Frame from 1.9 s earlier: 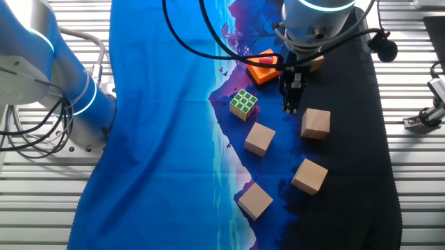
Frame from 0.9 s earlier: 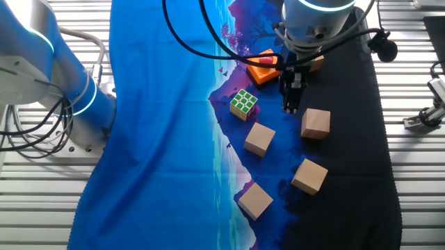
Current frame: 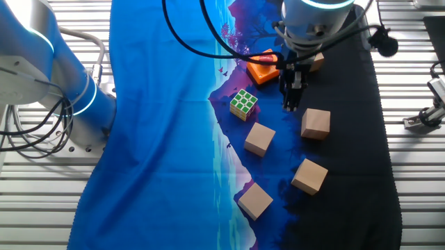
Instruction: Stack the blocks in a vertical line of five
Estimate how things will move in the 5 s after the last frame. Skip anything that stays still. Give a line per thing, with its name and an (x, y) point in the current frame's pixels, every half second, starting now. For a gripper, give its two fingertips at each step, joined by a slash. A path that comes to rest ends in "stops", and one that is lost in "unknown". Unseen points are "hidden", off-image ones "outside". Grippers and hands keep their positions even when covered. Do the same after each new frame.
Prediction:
gripper: (282, 72)/(286, 107) (281, 85)/(285, 103) (290, 119)/(291, 120) (286, 151)/(286, 153) (273, 164)/(277, 176) (262, 157)/(279, 186) (254, 156)/(287, 186) (249, 158)/(287, 181) (250, 158)/(282, 181) (254, 158)/(277, 184) (255, 158)/(275, 183)

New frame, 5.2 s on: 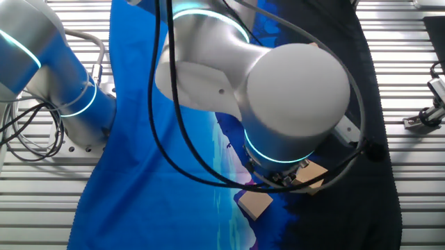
gripper: (255, 159)/(275, 182) (263, 168)/(268, 174) (249, 179)/(249, 179) (248, 179)/(249, 181) (244, 172)/(255, 187) (239, 163)/(264, 194) (238, 162)/(264, 195) (244, 171)/(256, 188) (250, 179)/(251, 181) (251, 182)/(251, 182) (263, 190)/(263, 190)

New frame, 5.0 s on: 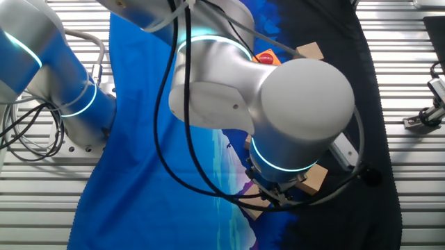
gripper: (263, 189)/(264, 190) (258, 184)/(266, 198) (247, 181)/(265, 212) (247, 177)/(265, 215) (245, 178)/(267, 214) (239, 182)/(271, 210) (239, 187)/(273, 211) (241, 185)/(270, 212) (247, 187)/(265, 214) (250, 191)/(263, 212) (254, 185)/(267, 207)

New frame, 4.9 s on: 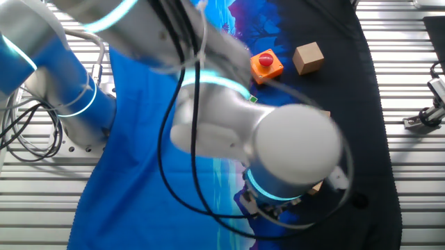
wooden block: (256, 200) (266, 190) (274, 174) (280, 160) (286, 141) (290, 122) (290, 111) (289, 102) stops
gripper: (252, 187)/(266, 208) (265, 175)/(277, 199) (274, 160)/(283, 184) (283, 145)/(289, 169) (289, 129)/(291, 152) (295, 111)/(295, 134) (293, 97)/(290, 118) (292, 89)/(289, 111) (293, 91)/(291, 113) (292, 91)/(293, 113) (288, 92)/(296, 112)

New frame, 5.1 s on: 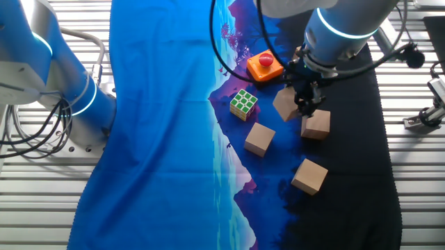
wooden block: (289, 104) (293, 92) (296, 75) (297, 60) (296, 49) stops
gripper: (288, 92)/(297, 112) (288, 82)/(302, 100) (292, 62)/(305, 80) (296, 49)/(303, 69) (297, 40)/(298, 59) stops

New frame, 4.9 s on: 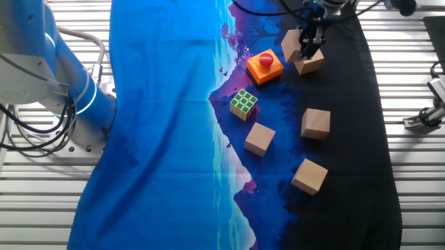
wooden block: (296, 46) (295, 47) (305, 39) (316, 40) (318, 42) (318, 44) (318, 44) (318, 42) (314, 44) stops
gripper: (297, 38)/(299, 57) (297, 37)/(299, 57) (310, 29)/(311, 49) (317, 33)/(319, 52) (319, 35)/(321, 54) (320, 36)/(322, 55) (320, 36)/(321, 54) (320, 35)/(320, 53) (315, 37)/(316, 55) (315, 37)/(316, 56) (315, 33)/(316, 58)

